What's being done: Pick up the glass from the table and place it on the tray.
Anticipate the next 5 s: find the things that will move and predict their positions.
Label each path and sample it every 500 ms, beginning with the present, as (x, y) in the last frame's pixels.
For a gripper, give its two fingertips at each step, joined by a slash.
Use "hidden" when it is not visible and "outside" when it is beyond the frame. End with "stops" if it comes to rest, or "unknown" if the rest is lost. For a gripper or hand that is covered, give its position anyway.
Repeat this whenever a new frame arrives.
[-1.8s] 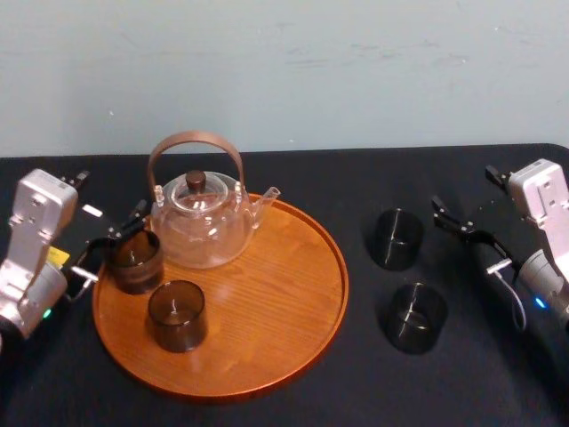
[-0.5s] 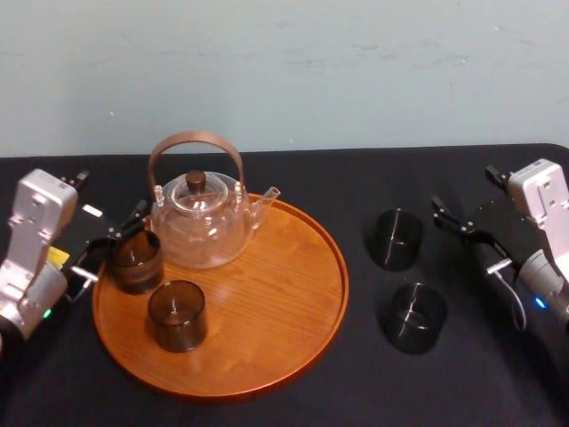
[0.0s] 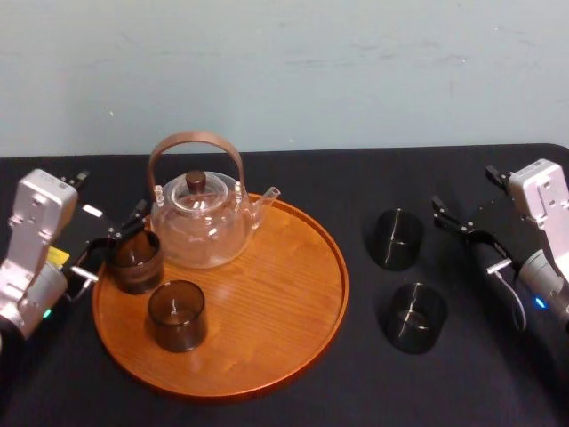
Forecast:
robot's right gripper: (438, 196)/(488, 170) (438, 208)/(486, 178) (445, 253)/(489, 217) (443, 306)/(478, 265) (436, 338)/(466, 295) (427, 340)/(457, 298) (415, 336)/(444, 295) (403, 333)/(432, 291) (397, 328)/(425, 286) stops

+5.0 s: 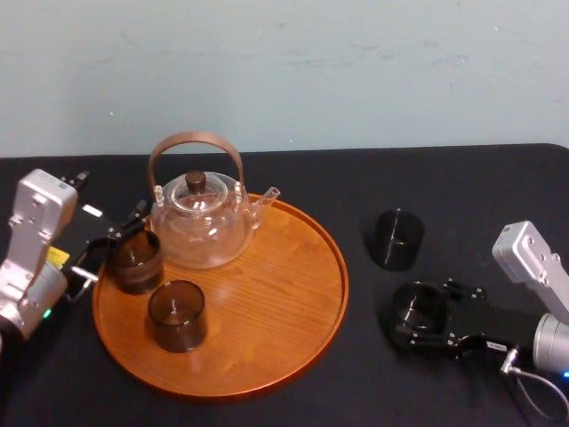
smoky glass cup: (419, 316) (401, 283) (359, 268) (301, 266) (269, 293) (267, 306) (267, 312) (265, 313) stops
robot's right gripper: (399, 326)/(424, 288) (394, 300)/(420, 262) (346, 275)/(369, 234) (284, 280)/(304, 236) (252, 306)/(271, 262) (250, 320)/(268, 277) (251, 324)/(269, 282) (251, 323)/(269, 281) (250, 325)/(271, 279) (255, 324)/(275, 278) (296, 327)/(314, 277)

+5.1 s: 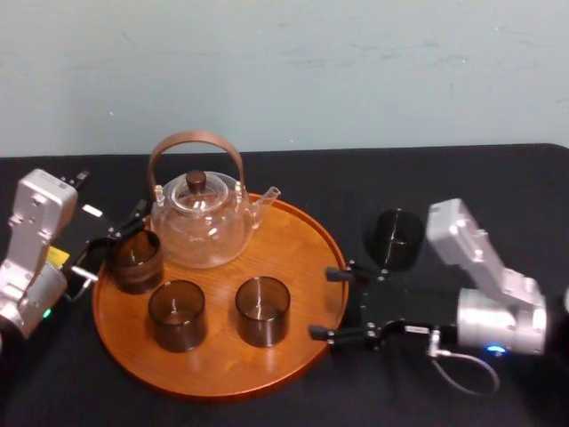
smoky glass cup: (397, 239) (397, 239) (397, 239) (397, 239) (397, 239) (397, 239) (397, 239) (397, 239) (397, 239) (397, 239) (394, 228)
robot's right gripper: (306, 325)/(324, 274) (362, 287)/(389, 245) (390, 258)/(425, 227) (406, 248)/(444, 222) (408, 256)/(446, 233) (396, 252)/(433, 229) (385, 245)/(422, 224) (375, 241)/(412, 219) (373, 241)/(410, 219) (375, 239)/(408, 219) (375, 232)/(407, 210)

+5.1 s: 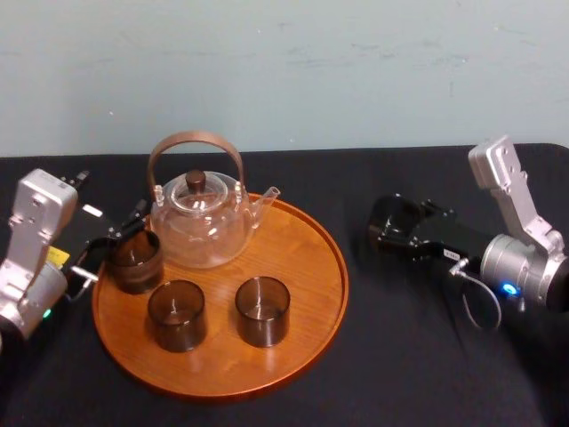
smoky glass cup: (394, 225) (359, 204) (322, 213) (301, 228) (298, 243) (299, 251) (298, 254) stops
robot's right gripper: (372, 227)/(404, 204) (338, 206)/(368, 178) (295, 214)/(324, 183) (277, 236)/(305, 205) (276, 247)/(303, 218) (278, 257)/(304, 228) (278, 259)/(305, 230) (284, 262)/(313, 230) (329, 263)/(360, 230) (370, 255)/(402, 222) (407, 204)/(446, 179)

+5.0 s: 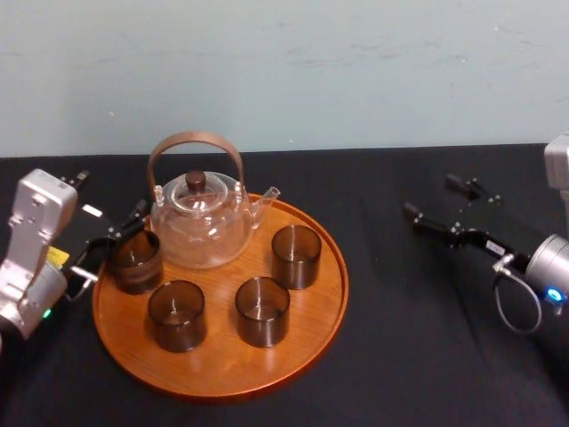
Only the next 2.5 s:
robot's right gripper: (407, 204)/(446, 179) (434, 179)/(480, 164) (429, 189)/(475, 176) (424, 192)/(470, 178) stops

